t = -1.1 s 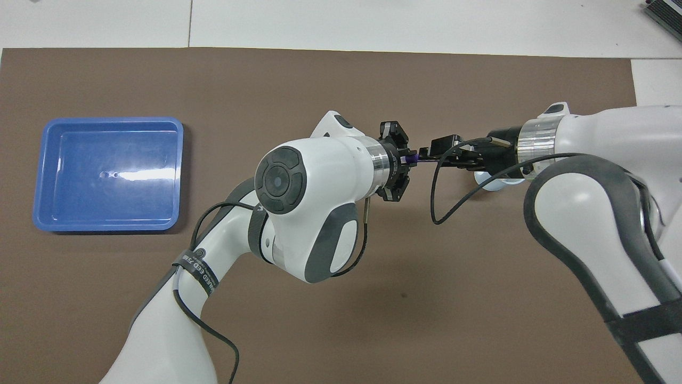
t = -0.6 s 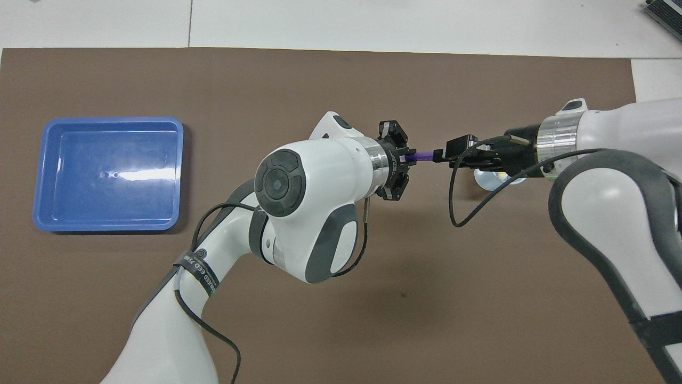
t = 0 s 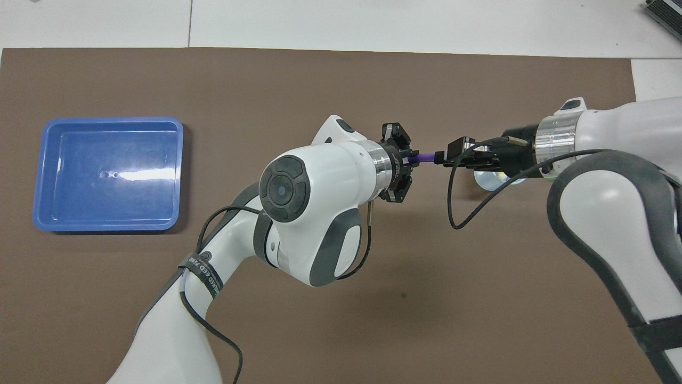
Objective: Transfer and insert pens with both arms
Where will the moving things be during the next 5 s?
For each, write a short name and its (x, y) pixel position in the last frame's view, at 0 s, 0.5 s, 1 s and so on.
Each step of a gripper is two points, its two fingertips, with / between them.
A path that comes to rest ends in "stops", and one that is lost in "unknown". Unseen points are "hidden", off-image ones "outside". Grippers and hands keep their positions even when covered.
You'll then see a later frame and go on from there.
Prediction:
purple pen: (428, 158) (433, 156) (473, 153) (487, 155) (506, 158) (512, 163) stops
robot's left gripper: (415, 152)/(415, 161) (408, 130)/(409, 167) (312, 77)/(326, 129) (198, 38)/(225, 87) (127, 38)/(149, 89) (128, 110)/(99, 148) (113, 158)/(64, 172) (103, 187)/(50, 193) (110, 178)/(57, 182) (110, 179)/(55, 180) (107, 177)/(51, 178)
robot's right gripper: (445, 161)/(438, 159) (449, 159)/(442, 157) (488, 154)/(480, 153) (543, 152)/(533, 154) (537, 157)/(528, 159) (538, 157)/(519, 160) (595, 154)/(551, 159) (638, 175)/(588, 181) (631, 183)/(580, 187) stops

